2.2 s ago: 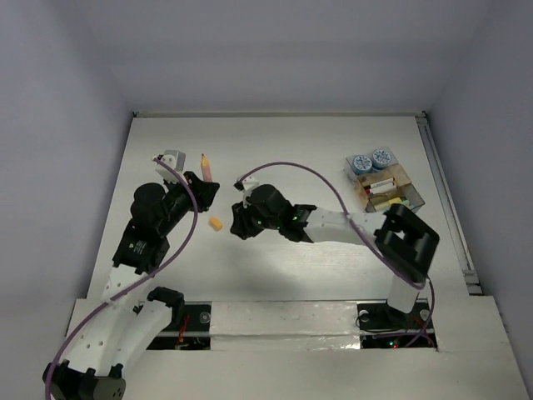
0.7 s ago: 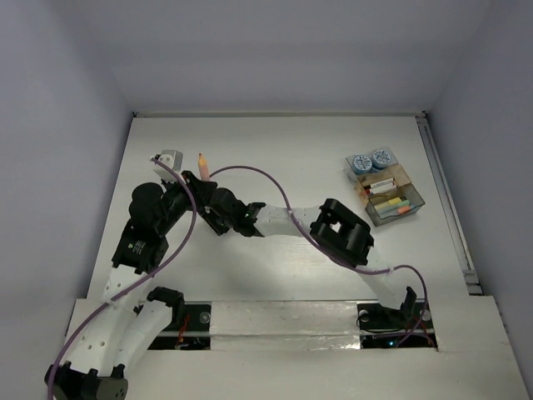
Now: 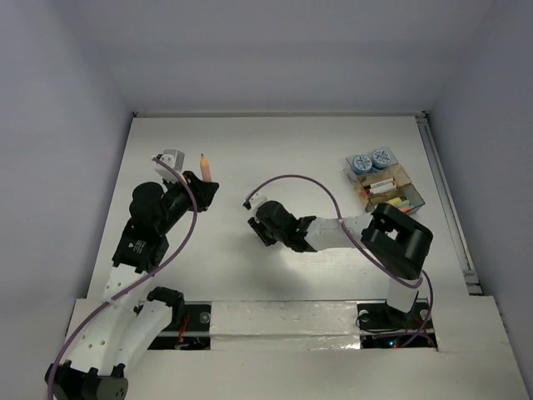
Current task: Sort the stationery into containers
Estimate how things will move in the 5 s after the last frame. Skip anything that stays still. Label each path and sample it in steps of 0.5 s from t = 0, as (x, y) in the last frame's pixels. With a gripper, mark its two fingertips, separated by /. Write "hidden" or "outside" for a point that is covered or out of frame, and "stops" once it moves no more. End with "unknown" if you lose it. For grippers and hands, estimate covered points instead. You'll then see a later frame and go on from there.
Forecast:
orange highlighter body: (206, 171) (206, 171) (206, 171) (206, 171) (207, 171) (207, 171) (207, 171) (207, 171) (208, 171) (215, 173) (227, 177)
orange highlighter cap: hidden (272, 230) (261, 234) (263, 228) (266, 220) (270, 220) (262, 218) (261, 218) (263, 219) (257, 197) (243, 156)
robot's left gripper: (213, 182)/(216, 183) (213, 182)/(216, 183) (214, 183)/(217, 183) (214, 183)/(217, 183) (214, 183)/(217, 183) (215, 183)/(218, 184) (215, 183)/(218, 184) (215, 183)/(218, 184) (215, 183)/(218, 184) (220, 186)/(223, 186) (232, 191)/(235, 192)
robot's right gripper: (260, 233)/(266, 227) (262, 233)/(279, 220) (246, 248)/(263, 238) (252, 234)/(271, 228) (254, 218)/(273, 214) (260, 224)/(281, 220) (250, 221)/(267, 218) (252, 217)/(267, 213) (259, 216)/(264, 214) (263, 200)/(268, 198) (239, 151)/(244, 150)

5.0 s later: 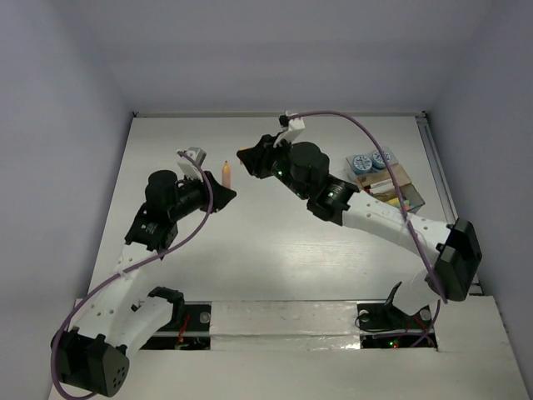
orange highlighter body: (227, 177) (231, 180) (230, 179) (227, 179) (224, 182) (225, 193) (227, 213) (231, 224) (268, 214) (356, 178) (387, 205)
orange highlighter cap: (243, 156) (234, 154) (231, 155) (227, 160) (224, 166) (225, 177) (228, 198) (232, 210) (249, 208) hidden hidden
robot's left gripper: (232, 191)/(235, 192) (237, 193)/(240, 194) (236, 192)/(239, 193) (232, 190)/(235, 191) (229, 194)/(232, 195) (229, 201)/(232, 201) (231, 225)/(234, 226) (229, 240)/(232, 240) (225, 192)/(243, 199) (218, 184)/(242, 196) (218, 185)/(242, 199)
robot's right gripper: (238, 151)/(244, 150) (228, 147)/(233, 146) (227, 150)/(232, 149) (221, 154)/(226, 153) (218, 164)/(223, 164) (218, 174)/(223, 173) (224, 200)/(229, 199) (224, 215)/(228, 215) (260, 189)/(265, 190) (387, 156)/(391, 160) (412, 183)/(416, 187)

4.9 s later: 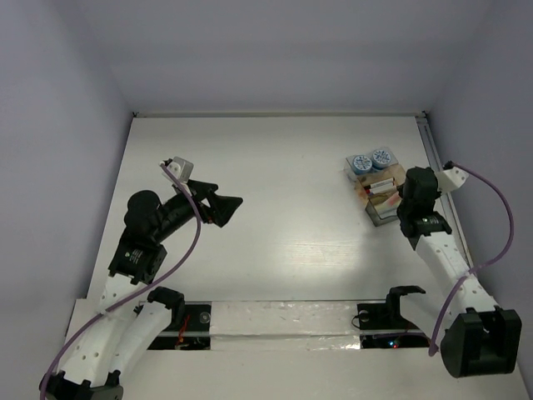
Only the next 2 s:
robot's left gripper: (218, 185)/(241, 198) (219, 186)/(242, 199) (218, 185)/(241, 198) (218, 180)/(241, 191) (193, 147)/(220, 165)
robot's right gripper: (413, 180)/(417, 185) (405, 187)/(409, 192) (399, 172)/(419, 193) (395, 154)/(417, 161) (427, 180)/(456, 172)

